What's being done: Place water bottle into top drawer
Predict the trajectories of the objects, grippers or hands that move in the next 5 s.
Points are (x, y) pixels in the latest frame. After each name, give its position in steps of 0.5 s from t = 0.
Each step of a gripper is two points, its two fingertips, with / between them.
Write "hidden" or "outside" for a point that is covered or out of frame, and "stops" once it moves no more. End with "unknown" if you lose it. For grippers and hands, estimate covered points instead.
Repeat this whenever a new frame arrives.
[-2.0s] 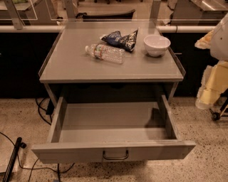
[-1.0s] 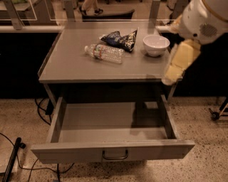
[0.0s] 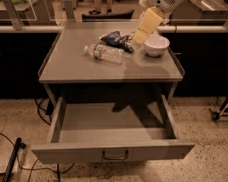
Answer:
robot gripper: (135, 47)/(140, 3) (132, 43)/(137, 2) (125, 26)/(131, 0) (122, 18)/(128, 0) (124, 20)/(131, 0) (128, 34)/(142, 4) (128, 44)/(145, 16) (126, 51)/(142, 25) (122, 55)/(136, 29) (117, 57)/(130, 31) (113, 58)/(126, 33)

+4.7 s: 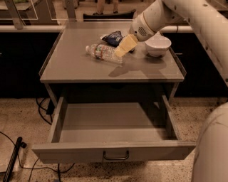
clear plastic water bottle: (106, 53) (106, 53) (106, 53) (106, 53) (106, 53) (106, 53) (105, 53) (106, 53) (108, 56) (93, 45) (56, 60)
robot gripper: (115, 57)/(128, 32) (112, 58)/(124, 33) (112, 62)/(123, 37) (112, 66)/(123, 41) (112, 68)/(120, 43) (113, 64)/(118, 49) (113, 63)/(118, 49) (114, 64)/(119, 50) (118, 68)/(123, 53) (105, 64)/(116, 44) (76, 84)/(86, 57)

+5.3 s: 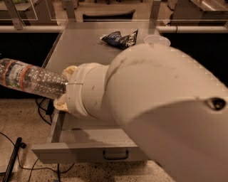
clear plastic water bottle: (29, 78) (39, 82) (55, 81) (74, 79) (93, 76) (103, 84) (110, 91) (118, 105) (119, 108) (117, 106) (114, 105)
robot gripper: (55, 104)/(64, 73) (63, 107)/(72, 77) (76, 104)/(85, 77) (91, 99)/(100, 74) (107, 93)/(115, 71) (116, 100)/(124, 79) (122, 107)/(129, 87) (129, 120)/(136, 101) (129, 122)/(136, 105) (127, 119)/(133, 103) (124, 116)/(130, 101)

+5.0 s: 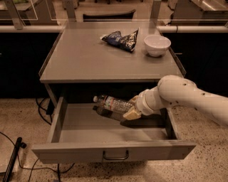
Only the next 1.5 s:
clear plastic water bottle: (114, 105) (111, 111) stops
robot gripper: (124, 116)/(130, 101) (121, 122)/(127, 107) stops

